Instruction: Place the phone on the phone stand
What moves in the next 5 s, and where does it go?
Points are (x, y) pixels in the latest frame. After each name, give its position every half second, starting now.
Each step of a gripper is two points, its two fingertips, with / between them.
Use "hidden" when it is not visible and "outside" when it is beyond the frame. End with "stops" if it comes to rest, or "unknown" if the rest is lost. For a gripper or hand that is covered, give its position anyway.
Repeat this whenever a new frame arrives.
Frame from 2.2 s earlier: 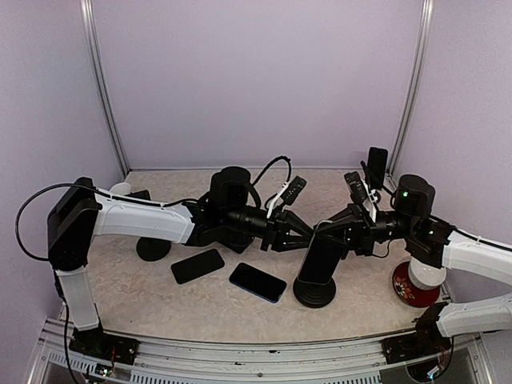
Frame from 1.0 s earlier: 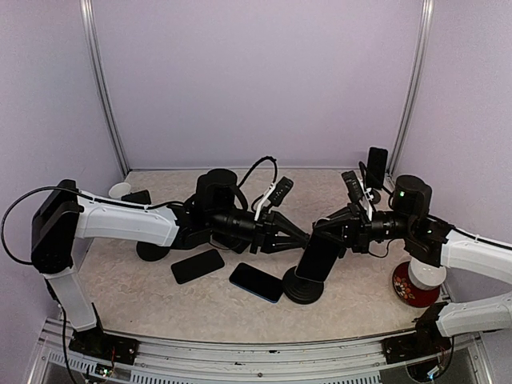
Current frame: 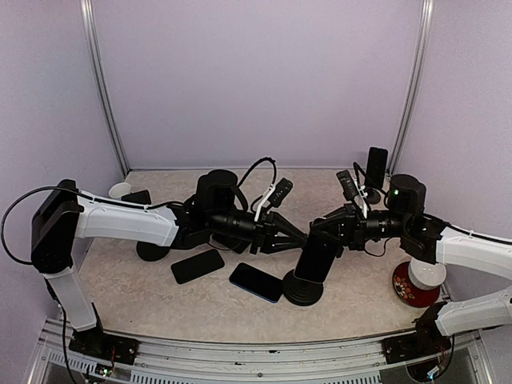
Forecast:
black phone with silver edge: (318, 251) (318, 249) (316, 245) (315, 238) (314, 239) (314, 246) (314, 250) (314, 250) (315, 250) (320, 248) (324, 245)
left gripper: (310, 238)/(309, 244) (308, 232)/(307, 244) (299, 216)/(298, 238) (283, 214)/(283, 239) (275, 214)/(275, 239) (273, 214)/(274, 237) (274, 215)/(275, 238) (277, 216)/(277, 238) stops
right gripper: (314, 222)/(312, 228) (314, 219)/(311, 226) (310, 215)/(308, 221) (307, 209)/(304, 215) (303, 209)/(302, 215) (307, 203)/(304, 214) (317, 206)/(313, 225) (327, 222)/(316, 240) (332, 228)/(318, 246) (335, 227)/(323, 243) (339, 224)/(328, 237)

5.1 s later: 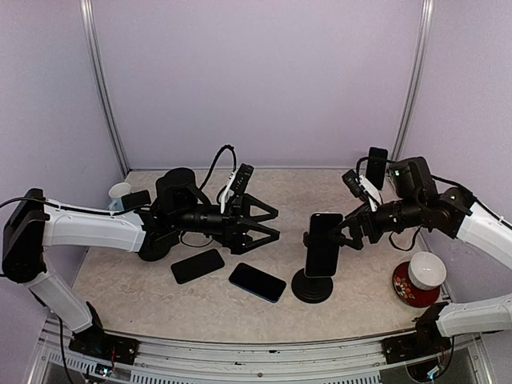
black phone with silver edge: (324, 245) (330, 243) (336, 247) (337, 249) (337, 249) (337, 249) (337, 249) (338, 248) (339, 244) (343, 219) (344, 194)
black round-base clamp stand: (315, 269) (320, 267) (323, 269) (323, 269) (323, 269) (323, 269) (323, 269) (324, 268) (325, 265) (336, 242) (340, 219)
left gripper: (278, 213)/(280, 235) (278, 213)/(280, 235) (278, 213)/(280, 235) (278, 214)/(279, 236) (275, 216)/(277, 238) (272, 216)/(275, 238) (272, 216)/(274, 238) (272, 217)/(274, 238) (270, 217)/(272, 238) (258, 213)/(263, 233) (249, 218)/(255, 237)
right gripper: (339, 223)/(329, 236) (344, 224)/(334, 234) (339, 217)/(341, 227) (329, 209)/(339, 223) (312, 212)/(328, 229) (311, 211)/(328, 230) (310, 213)/(328, 230) (311, 214)/(328, 231) (313, 213)/(329, 229) (318, 191)/(333, 206) (322, 166)/(334, 180)

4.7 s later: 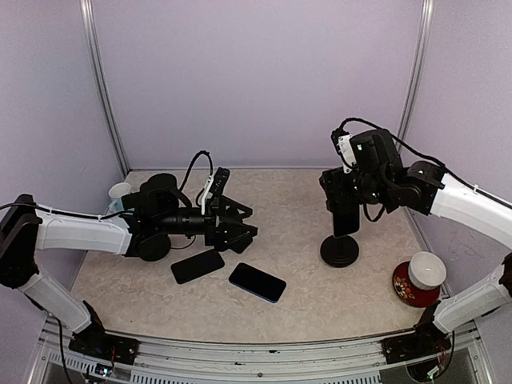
black phone with silver edge: (345, 206) (343, 181) (354, 173) (366, 173) (356, 171) (351, 170) stops
black round-base clamp stand: (341, 231) (338, 207) (349, 198) (360, 199) (351, 197) (344, 194) stops
left gripper: (252, 211)/(258, 231) (246, 225)/(253, 242) (246, 225)/(253, 242) (246, 225)/(253, 242) (246, 225)/(253, 242) (246, 225)/(253, 242) (246, 226)/(253, 244) (247, 228)/(253, 245) (247, 229)/(254, 246) (247, 229)/(254, 246) (239, 222)/(246, 240)
right gripper: (321, 179)/(334, 194) (322, 154)/(333, 166) (337, 146)/(345, 157) (353, 145)/(359, 158) (344, 143)/(349, 156) (338, 142)/(344, 155) (334, 135)/(337, 149) (341, 117)/(344, 134) (327, 155)/(337, 176) (301, 211)/(319, 232) (265, 251)/(288, 266)

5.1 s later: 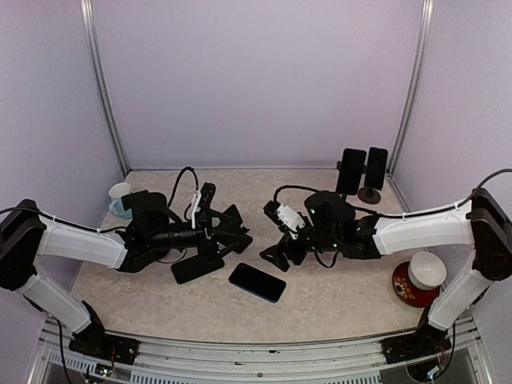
small black folding phone stand: (234, 230) (234, 230) (234, 230) (234, 230) (233, 229) (226, 227) (221, 225) stops
left gripper: (238, 222)/(246, 239) (226, 214)/(235, 232) (228, 218)/(237, 233) (231, 221)/(238, 233) (226, 223)/(233, 235) (218, 220)/(223, 231) (214, 215)/(217, 227) (223, 206)/(225, 220) (230, 202)/(231, 219) (227, 205)/(229, 222) (225, 205)/(227, 221)
right gripper: (261, 254)/(285, 270) (243, 277)/(266, 288) (255, 268)/(277, 282) (267, 260)/(288, 276) (278, 243)/(301, 263) (313, 203)/(328, 228) (338, 177)/(347, 206) (340, 181)/(349, 211) (340, 185)/(351, 215) (340, 187)/(352, 218) (339, 189)/(350, 219)

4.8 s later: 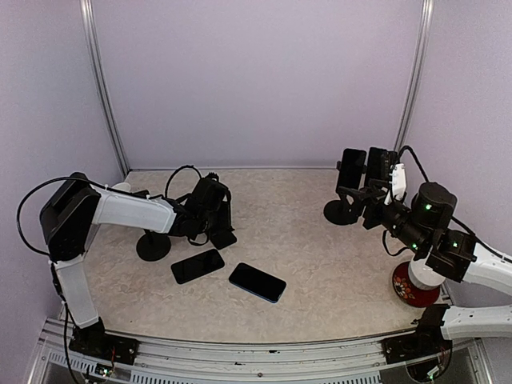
small black folding phone stand: (221, 226) (216, 223) (209, 219) stops
black round-base clamp stand: (147, 229) (147, 229) (147, 229) (147, 229) (147, 229) (147, 229) (147, 229) (149, 230) (152, 230) (165, 202) (188, 175)
left gripper: (225, 206)/(227, 223) (221, 199)/(226, 212) (213, 187)/(226, 189) (160, 149)/(191, 150) (141, 173)/(164, 177) (133, 192)/(145, 198) (133, 194)/(138, 201) (134, 197)/(137, 202) (137, 195)/(138, 201) (150, 164)/(151, 170) (178, 133)/(178, 140)
right gripper: (339, 189)/(351, 218) (337, 191)/(349, 220) (334, 193)/(346, 223) (328, 197)/(341, 228) (321, 202)/(335, 231) stops

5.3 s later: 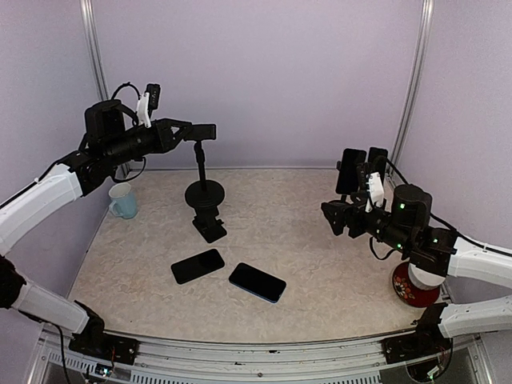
small black folding phone stand: (209, 219) (209, 219) (209, 219) (209, 219) (209, 219) (209, 219) (209, 219) (208, 219) (203, 219) (197, 218) (197, 217)
black round-base clamp stand: (202, 169) (228, 175) (251, 192) (260, 207) (258, 215) stops
left gripper: (192, 126)/(191, 133) (224, 132)/(223, 139) (246, 150)/(244, 157) (256, 166)/(254, 173) (242, 167)/(253, 171) (212, 168)/(232, 168) (195, 191)/(208, 196) (191, 210)/(199, 220) (186, 209)/(194, 219) (183, 203)/(193, 212) (192, 196)/(204, 203)

